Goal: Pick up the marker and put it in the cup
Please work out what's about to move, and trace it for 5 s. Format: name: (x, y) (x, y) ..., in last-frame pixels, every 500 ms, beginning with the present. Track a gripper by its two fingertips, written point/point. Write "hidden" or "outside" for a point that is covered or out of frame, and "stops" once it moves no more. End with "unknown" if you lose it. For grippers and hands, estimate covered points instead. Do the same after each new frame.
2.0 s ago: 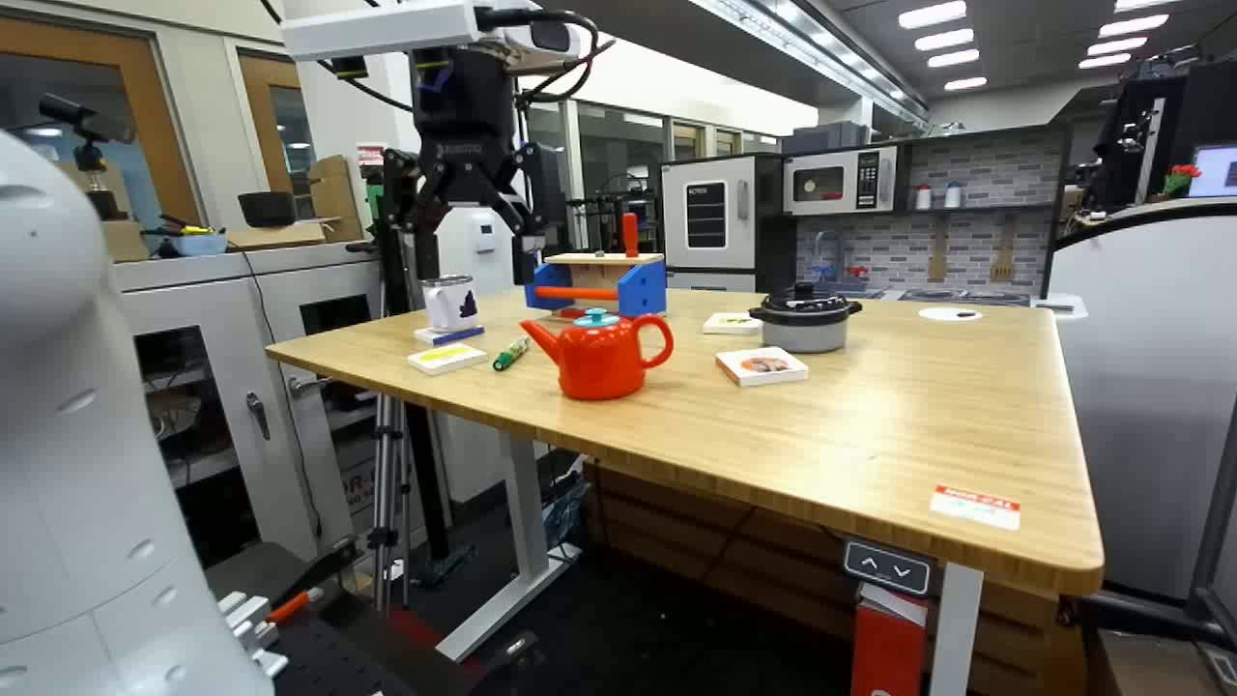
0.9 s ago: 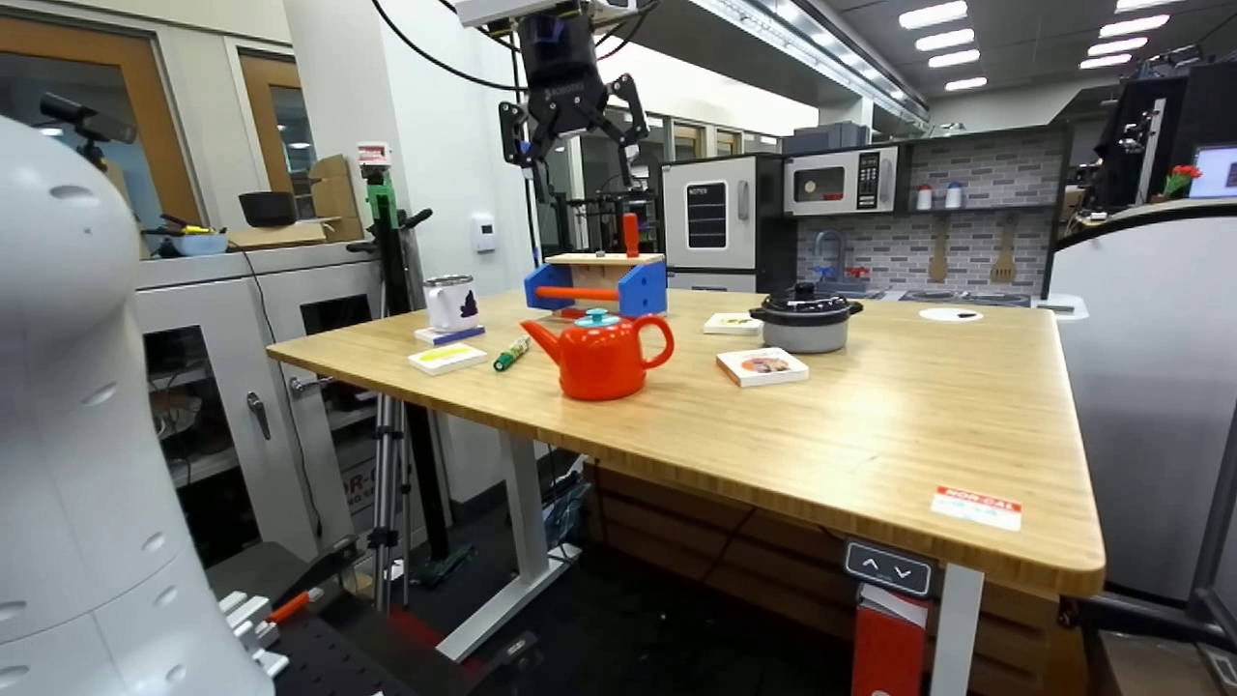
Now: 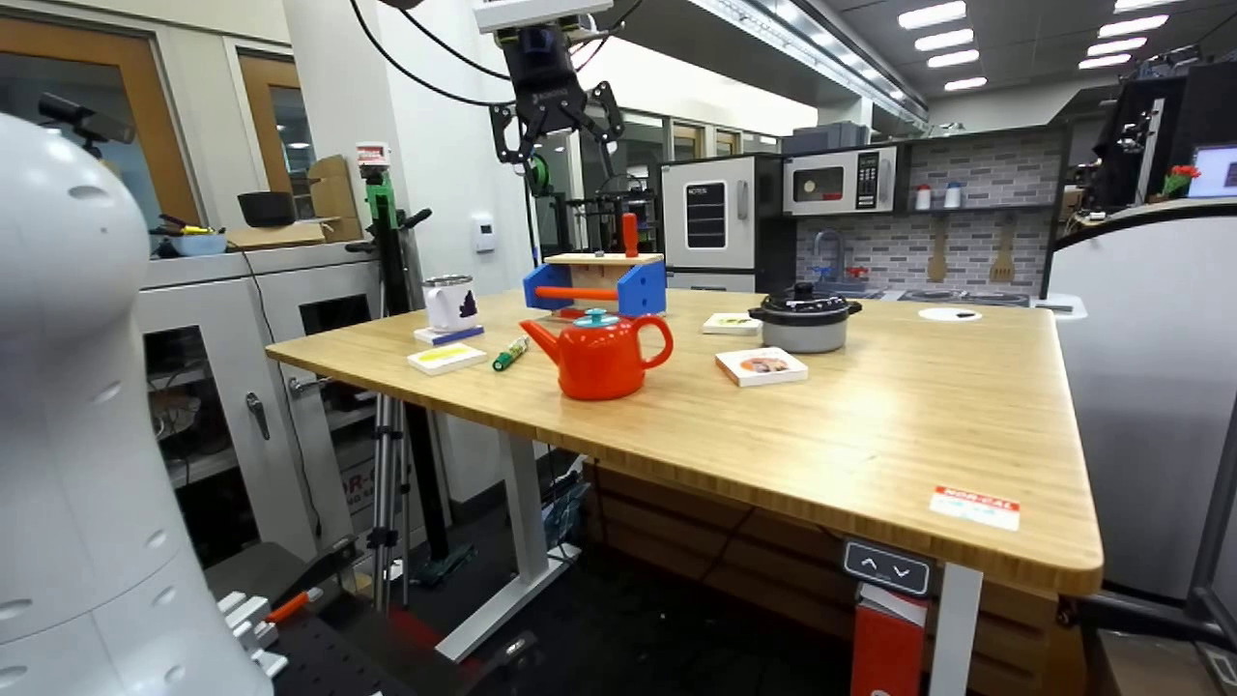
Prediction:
gripper: (607, 178)/(539, 195) (614, 180)/(553, 196) (615, 179)/(554, 195) (620, 174)/(562, 192) (571, 188)/(518, 207) (562, 205)/(509, 223) (548, 228)/(496, 244) (532, 242)/(479, 257) (532, 242)/(479, 256) (533, 244)/(479, 259) (522, 245)/(470, 260)

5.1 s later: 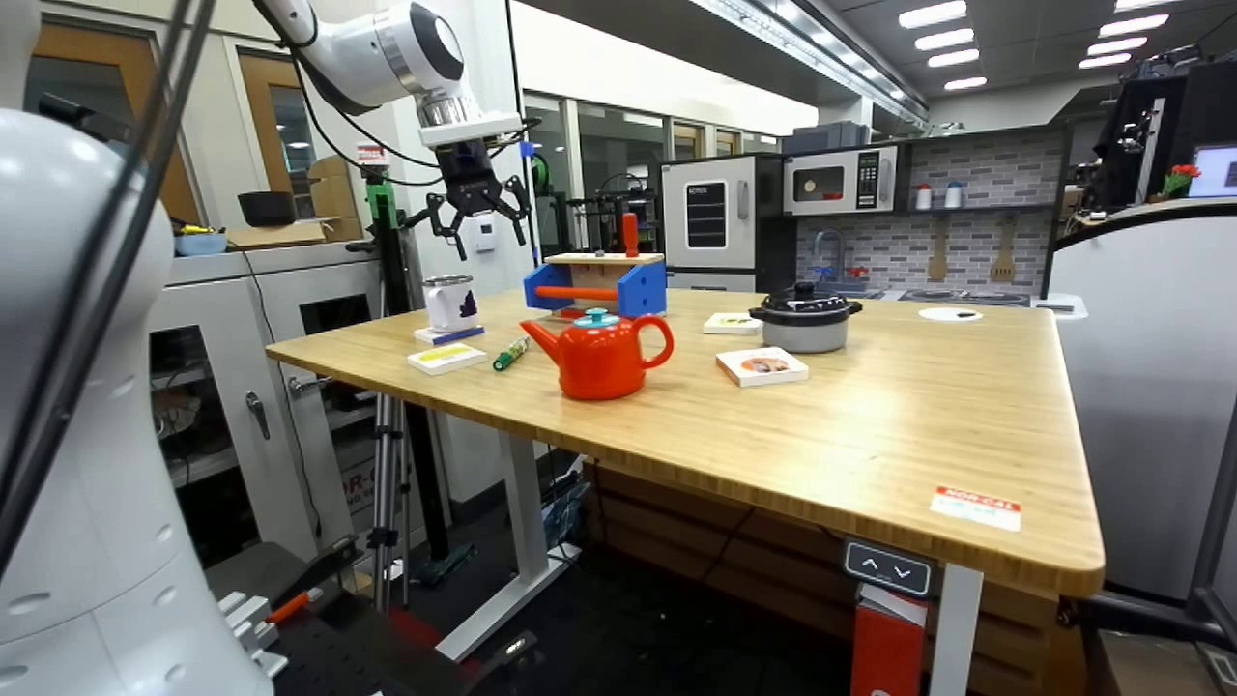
gripper: (519, 245)/(467, 259) (517, 252)/(464, 263) (525, 264)/(471, 272) (525, 284)/(469, 289) (529, 292)/(472, 296) (523, 294)/(467, 298) (541, 301)/(486, 306) (560, 284)/(509, 291) (550, 292)/(498, 299) (546, 312)/(493, 317) (542, 328)/(489, 333)

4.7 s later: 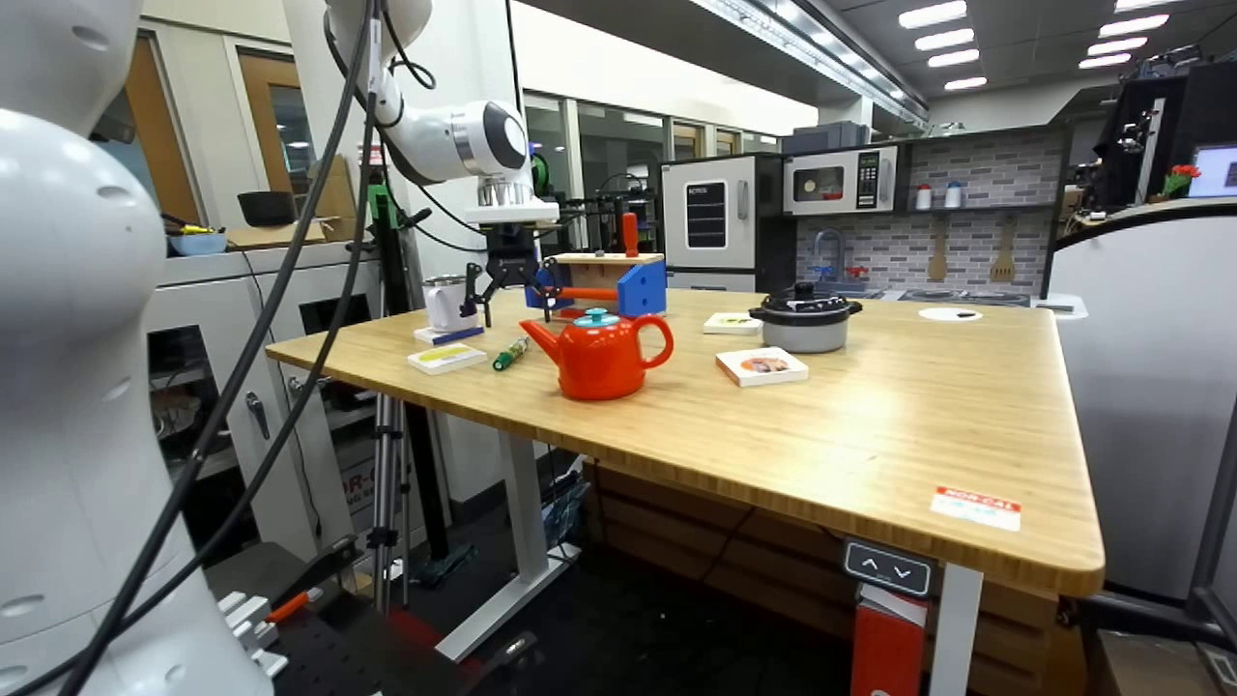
green marker: (512, 354) (512, 354) (512, 354) (512, 354) (515, 352) (523, 343) (509, 271) (494, 211) (467, 205) (436, 211) (428, 215)
gripper: (544, 323)/(491, 328) (542, 328)/(489, 333) (543, 336)/(490, 340) (543, 338)/(499, 341) (531, 345)/(514, 346) (533, 337)/(519, 338) (529, 258)/(515, 262) (497, 203)/(484, 208) (461, 191)/(449, 194) (427, 191)/(414, 193) (414, 196)/(402, 197)

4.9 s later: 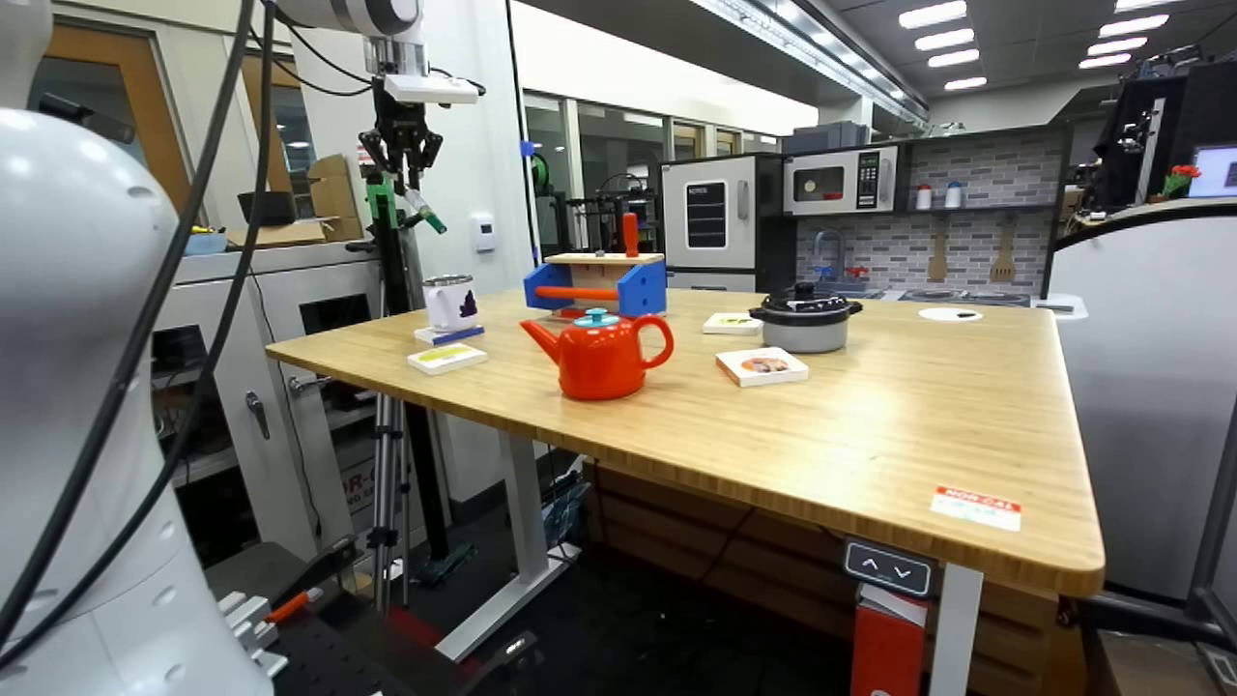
green marker: (425, 213) (447, 233) (438, 225) (417, 233) (418, 253) (421, 263) (424, 252) (428, 247) (438, 253) (443, 257) (436, 267)
gripper: (414, 194)/(402, 195) (432, 218)/(422, 220) (424, 213)/(415, 216) (400, 219)/(391, 221) (398, 248)/(388, 250) (405, 251)/(396, 252) (405, 237)/(396, 238) (407, 229)/(399, 231) (423, 240)/(415, 242) (425, 241)/(417, 243) (419, 251)/(411, 253)

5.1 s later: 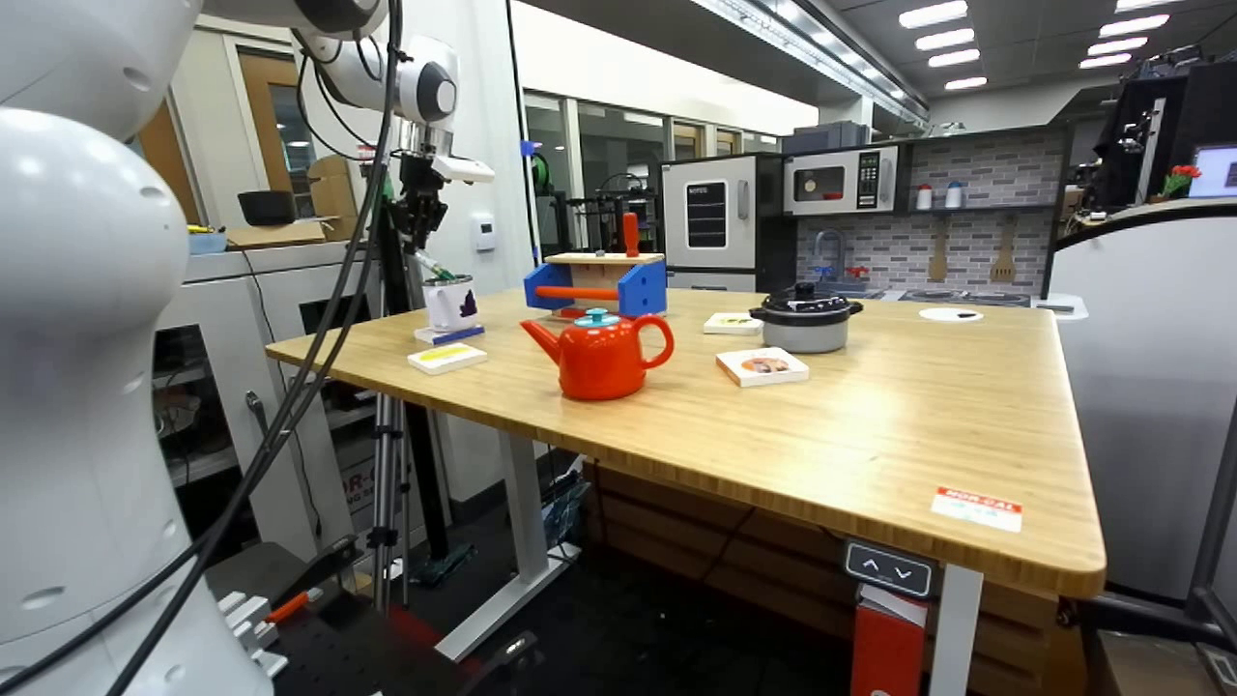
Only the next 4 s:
gripper: (419, 253)/(410, 254) (423, 256)/(405, 258) (428, 252)/(400, 254) (429, 250)/(399, 253) (457, 216)/(421, 225) (485, 245)/(438, 254) (441, 244)/(386, 252) (421, 252)/(365, 259) (421, 252)/(365, 259)

